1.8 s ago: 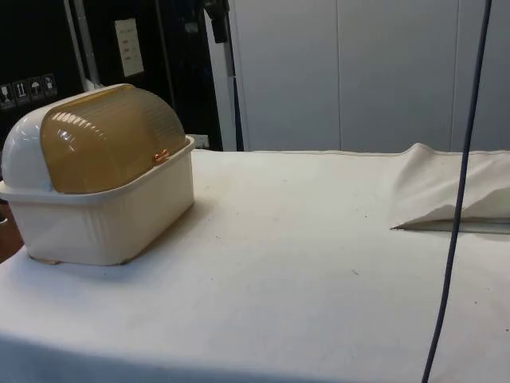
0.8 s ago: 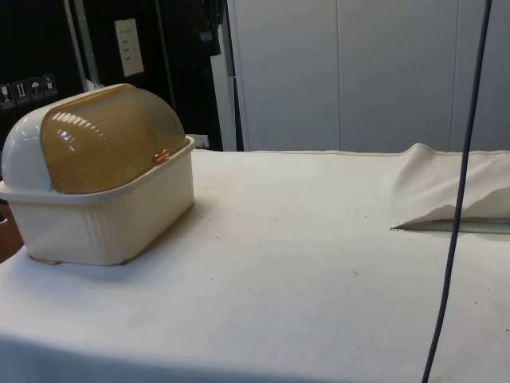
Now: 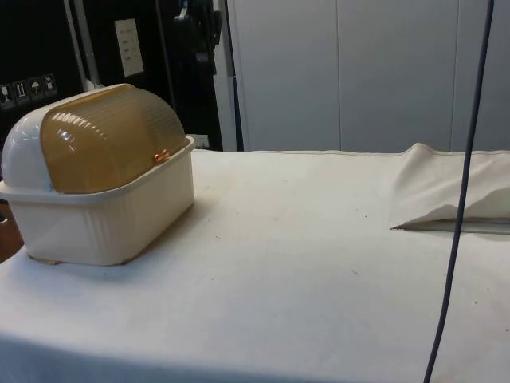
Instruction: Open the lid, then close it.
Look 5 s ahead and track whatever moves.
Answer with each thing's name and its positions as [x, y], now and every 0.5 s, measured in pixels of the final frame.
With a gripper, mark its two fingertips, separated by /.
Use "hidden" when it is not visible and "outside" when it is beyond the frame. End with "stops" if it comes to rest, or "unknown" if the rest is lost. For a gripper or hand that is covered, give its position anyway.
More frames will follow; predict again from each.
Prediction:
black robot gripper: [208, 76]/[211, 75] [204, 97]/[207, 96] [200, 119]/[203, 118] [197, 143]/[200, 142] [191, 161]/[194, 160] [185, 163]/[188, 162] [178, 164]/[182, 164] [175, 164]/[178, 164] [172, 163]/[175, 162] [170, 162]/[173, 161] [162, 158]/[165, 157]

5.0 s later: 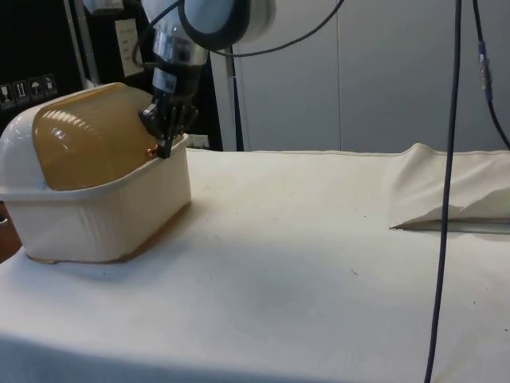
translucent amber lid: [104, 136] [100, 132] [97, 128] [92, 126] [87, 127] [84, 127] [83, 128] [83, 128] [83, 128] [84, 128] [89, 127]
black robot gripper: [162, 158]/[165, 157] [155, 144]/[159, 143] [146, 127]/[149, 126] [132, 113]/[135, 112] [117, 101]/[120, 101] [107, 92]/[110, 91] [100, 85]/[103, 84] [82, 84]/[85, 83] [76, 90]/[79, 90] [81, 95]/[84, 94] [94, 102]/[97, 101]

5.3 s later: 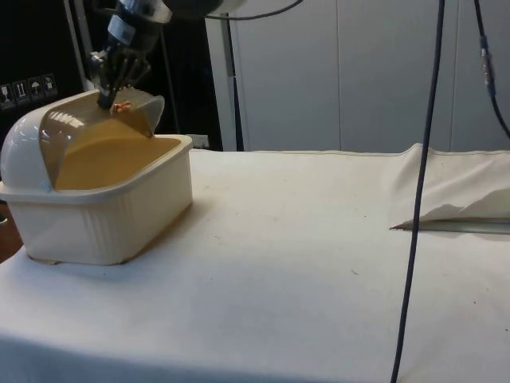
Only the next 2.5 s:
translucent amber lid: [92, 126] [98, 132] [108, 138] stops
black robot gripper: [103, 109]/[106, 108] [128, 132]/[131, 131] [149, 150]/[152, 149] [173, 142]/[176, 141] [195, 123]/[198, 122] [217, 102]/[220, 101]

